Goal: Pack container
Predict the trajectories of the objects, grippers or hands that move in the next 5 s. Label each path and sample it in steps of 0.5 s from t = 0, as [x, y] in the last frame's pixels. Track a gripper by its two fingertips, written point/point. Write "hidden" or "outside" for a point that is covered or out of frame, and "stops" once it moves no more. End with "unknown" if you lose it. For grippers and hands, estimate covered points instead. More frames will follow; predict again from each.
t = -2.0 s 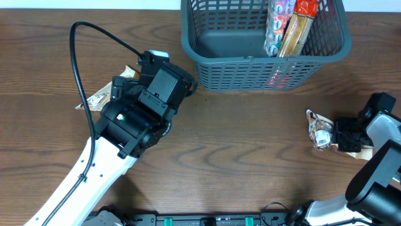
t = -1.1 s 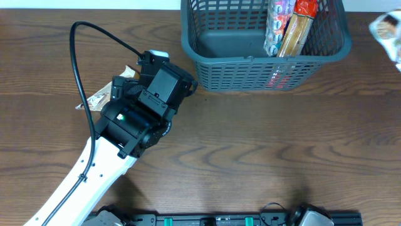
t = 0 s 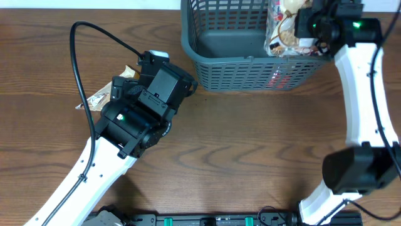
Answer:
beige and brown snack pouch: [292, 29] [283, 32] [273, 35] stops
beige and brown snack pouch: hidden hidden hidden hidden [126, 138] [126, 138] [126, 138] [126, 138] [131, 140] stops
robot's left gripper: [122, 81]/[161, 87] [122, 82]/[161, 87] [122, 82]/[161, 87] [131, 85]/[169, 91] [89, 88]/[123, 67] [93, 113]/[111, 81] [126, 144]/[128, 112] [130, 166]/[128, 138] [134, 164]/[131, 137] stops
robot's right gripper: [301, 22]/[301, 22] [290, 39]/[295, 39] [281, 43]/[304, 43] outside outside [400, 43]/outside [392, 53]/outside stops

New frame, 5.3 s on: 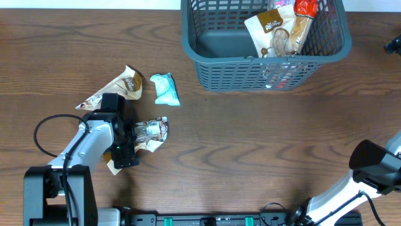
beige and brown snack pouch: [134, 143] [130, 149] [125, 125] [122, 35] [174, 23] [211, 18] [225, 33] [234, 50] stops
robot's left gripper: [133, 163]/[130, 136] [129, 148]/[129, 147] [125, 135]/[126, 134] [115, 24]/[115, 24] outside outside [207, 4]/outside [179, 4]/outside [71, 46]/[104, 18] [94, 75]/[96, 40] [118, 95]/[113, 70]
robot's right gripper: [393, 52]/outside [400, 54]/outside stops

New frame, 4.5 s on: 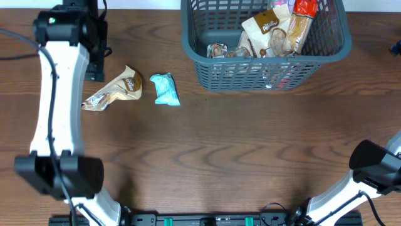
beige and brown snack pouch: [114, 90] [114, 90] [114, 90] [114, 90] [114, 90] [114, 90] [114, 90] [113, 89] [135, 29] [216, 19] [240, 29]
robot's left gripper: [94, 75]/[96, 40] [118, 95]/[113, 70] [110, 99]/[102, 75] [110, 103]/[105, 80] [112, 103]/[108, 81] [112, 102]/[110, 80] [114, 102]/[113, 83] [113, 96]/[113, 95] [119, 2]/[119, 1] outside [233, 2]/[234, 2]

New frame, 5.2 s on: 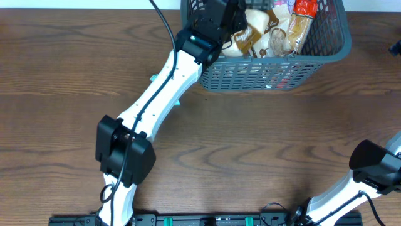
beige and brown snack pouch: [242, 34] [237, 36] [232, 39] stops
robot's left gripper: [230, 12]/[237, 9] [225, 14]/[242, 6] outside [103, 54]/[141, 35] [127, 75]/[160, 66] [133, 91]/[163, 84] [140, 92]/[169, 84] [142, 95]/[168, 85] [151, 96]/[177, 87] [153, 97]/[179, 88] [146, 93]/[171, 83]

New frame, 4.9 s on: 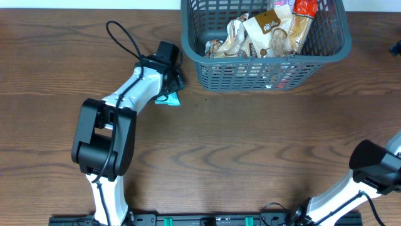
small teal packet: [165, 89] [165, 89] [162, 93] [147, 92] [164, 52] [206, 36] [230, 33] [227, 50] [226, 63] stops
robot's left gripper: [147, 94]/[173, 84] [146, 94]/[171, 84] [157, 89]/[158, 89] [138, 86]/[139, 85] outside outside [219, 25]/[227, 23] [212, 21]/[235, 17] [137, 12]/[177, 5] [44, 107]/[99, 102] [13, 165]/[69, 161]

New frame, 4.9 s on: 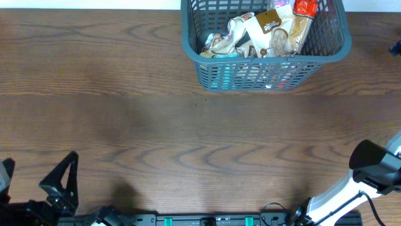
robot's left gripper: [14, 158]/[69, 155] [20, 167]/[75, 165] [46, 146]/[100, 153] [77, 140]/[121, 144] [90, 137]/[128, 138] [96, 135]/[132, 136] [101, 138]/[135, 139] stops

